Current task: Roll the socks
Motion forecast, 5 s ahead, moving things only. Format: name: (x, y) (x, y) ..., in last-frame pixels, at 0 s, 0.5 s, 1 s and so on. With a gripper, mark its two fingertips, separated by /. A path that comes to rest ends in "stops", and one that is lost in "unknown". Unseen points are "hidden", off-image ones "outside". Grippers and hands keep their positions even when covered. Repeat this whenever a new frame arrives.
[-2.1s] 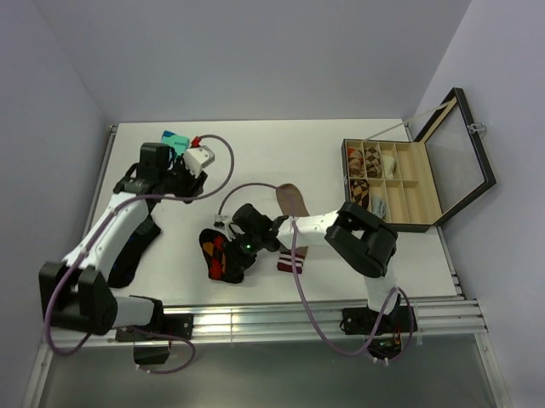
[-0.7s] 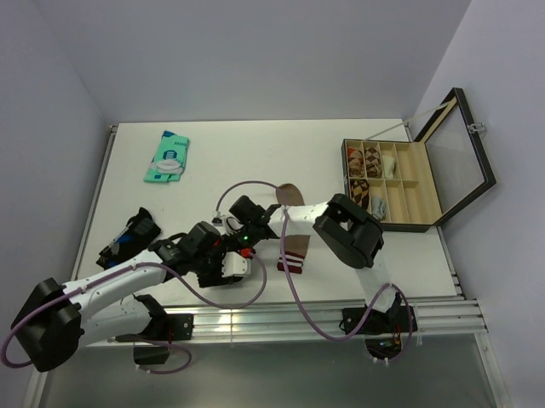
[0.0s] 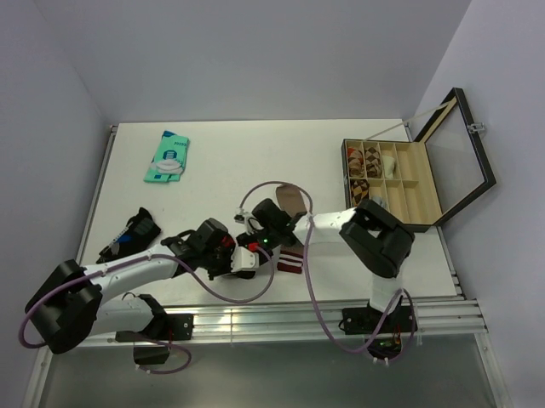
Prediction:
black, red and orange argyle sock: (233, 257) (229, 255) (224, 258) (223, 258) (220, 259) (218, 259) (216, 258) stops
robot's left gripper: (233, 269)/(233, 270) (232, 261)/(232, 263) (227, 269)/(227, 270) (226, 271)/(225, 272) (225, 272)/(225, 273) (225, 273)/(225, 274) (226, 267)/(225, 271) (221, 247)/(221, 251) (208, 223)/(212, 229) (202, 229)/(207, 236) (204, 237)/(207, 241)
robot's right gripper: (241, 274)/(247, 271) (275, 261)/(284, 259) (258, 268)/(270, 257) (235, 278)/(249, 260) (224, 279)/(238, 259) (226, 277)/(232, 266) (229, 271)/(230, 269) stops

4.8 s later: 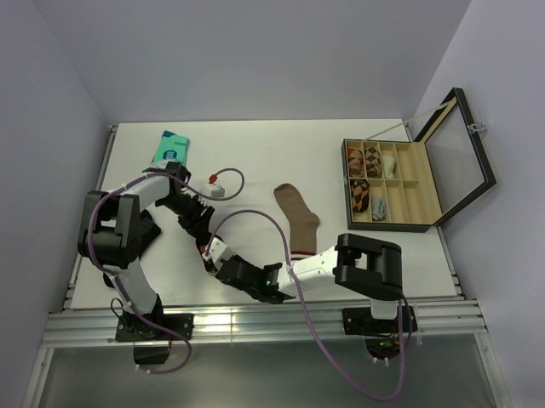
robot's left gripper: (203, 234)/(208, 240) (214, 244)/(214, 244) (225, 237)/(225, 237) (236, 243)/(236, 243) (237, 243)/(237, 244) (234, 231)/(238, 237) (221, 201)/(233, 212) (195, 190)/(208, 208) (189, 217)/(198, 243) (201, 246)/(203, 273) (206, 246)/(209, 271)
robot's right gripper: (226, 269)/(228, 266) (227, 269)/(230, 266) (232, 274)/(234, 270) (227, 273)/(228, 270) (218, 273)/(219, 270) (213, 271)/(215, 268) (214, 270)/(216, 268) (214, 269)/(215, 267) (216, 267)/(217, 265) stops

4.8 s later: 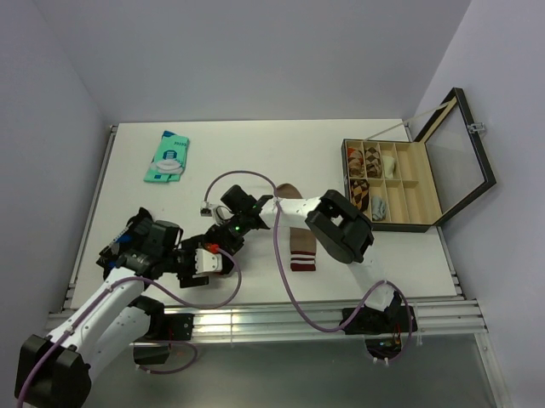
robot's left gripper: (205, 250)/(206, 276) (210, 248)/(211, 272) (212, 256)/(212, 271) (217, 260)/(217, 265) (219, 259)/(218, 263) (219, 257)/(218, 259) (219, 261)/(218, 263) stops
robot's right gripper: (219, 266)/(220, 265) (219, 266)/(220, 265) (219, 266)/(221, 265) (229, 264)/(234, 260) (269, 252)/(280, 247) (252, 259)/(265, 248) (222, 269)/(234, 252) (224, 271)/(235, 253) (222, 272)/(234, 252) (222, 270)/(236, 248) (215, 273)/(226, 251)

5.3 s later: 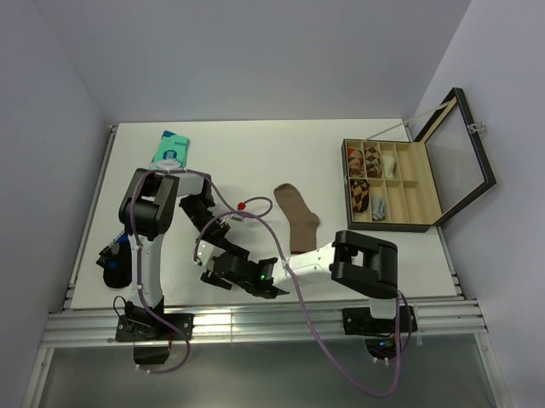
black, red and orange argyle sock: (217, 249) (218, 249) (220, 249) (221, 251) (228, 251) (232, 248) (235, 245) (238, 244) (240, 243) (246, 242) (250, 242)
robot's left gripper: (219, 265)/(219, 266) (218, 265)/(217, 266) (219, 259)/(218, 264) (216, 246)/(216, 250) (208, 213)/(211, 222) (203, 208)/(210, 223) (222, 235)/(224, 253) (228, 238)/(229, 258) (230, 240)/(230, 257) (235, 247)/(235, 251) (241, 246)/(240, 250)
robot's right gripper: (218, 272)/(228, 251) (221, 263)/(222, 262) (222, 263)/(225, 259) (226, 262)/(230, 257) (228, 260)/(232, 255) (231, 255)/(234, 252) (233, 253)/(236, 251) (233, 254)/(236, 252) (235, 253)/(238, 252) (239, 252)/(246, 248) (249, 249)/(261, 244)

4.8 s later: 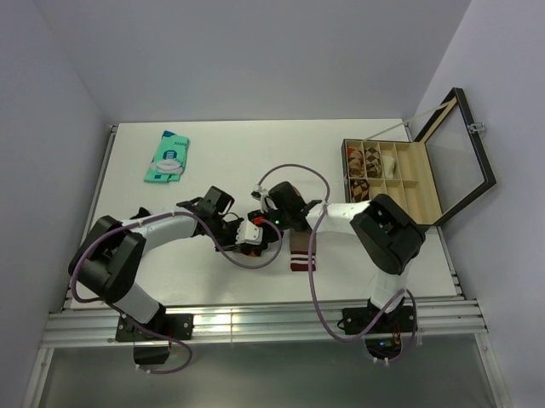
black, red and orange argyle sock: (250, 241) (250, 243) (248, 244) (245, 245) (244, 246) hidden hidden hidden (230, 252) (232, 251) (244, 244)
robot's left gripper: (241, 246)/(240, 250) (240, 246)/(240, 251) (239, 248)/(238, 253) (239, 248)/(238, 253) (238, 254)/(237, 258) (237, 258)/(236, 262) (236, 259)/(235, 263) (235, 260)/(233, 264) (229, 258)/(226, 265) (219, 248)/(218, 254) (210, 209)/(213, 214)
robot's right gripper: (246, 249)/(257, 245) (260, 250)/(273, 244) (272, 256)/(287, 247) (248, 264)/(263, 249) (245, 267)/(258, 248) (243, 269)/(253, 250) (242, 266)/(251, 249) (244, 263)/(247, 255) (239, 263)/(242, 255) (239, 259)/(243, 252) (248, 252)/(253, 246)

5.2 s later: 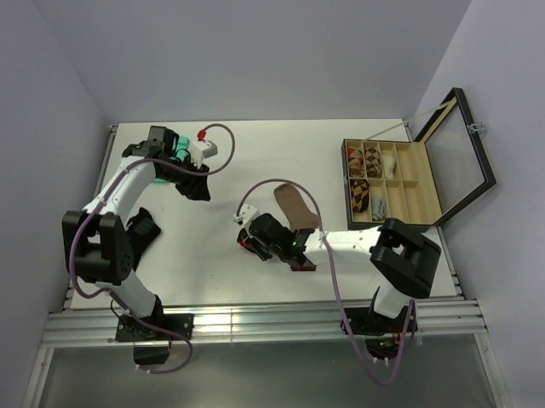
black, red and orange argyle sock: (250, 241) (281, 202) (332, 163) (370, 142) hidden hidden hidden hidden (384, 198) stops
robot's left gripper: (206, 194)/(210, 198) (199, 185)/(205, 189) (199, 179)/(206, 184) (205, 174)/(211, 180) (209, 174)/(213, 180) (211, 176)/(216, 182) (212, 176)/(216, 182) (212, 177)/(216, 183) (217, 179)/(221, 185) (223, 181)/(227, 188) (224, 183)/(228, 189)
robot's right gripper: (255, 247)/(260, 241) (267, 225)/(273, 220) (333, 168)/(342, 168) (384, 152)/(393, 153) (394, 178)/(402, 179) (397, 192)/(405, 192) (393, 199)/(401, 198) (386, 196)/(393, 195) (377, 195)/(385, 195) stops

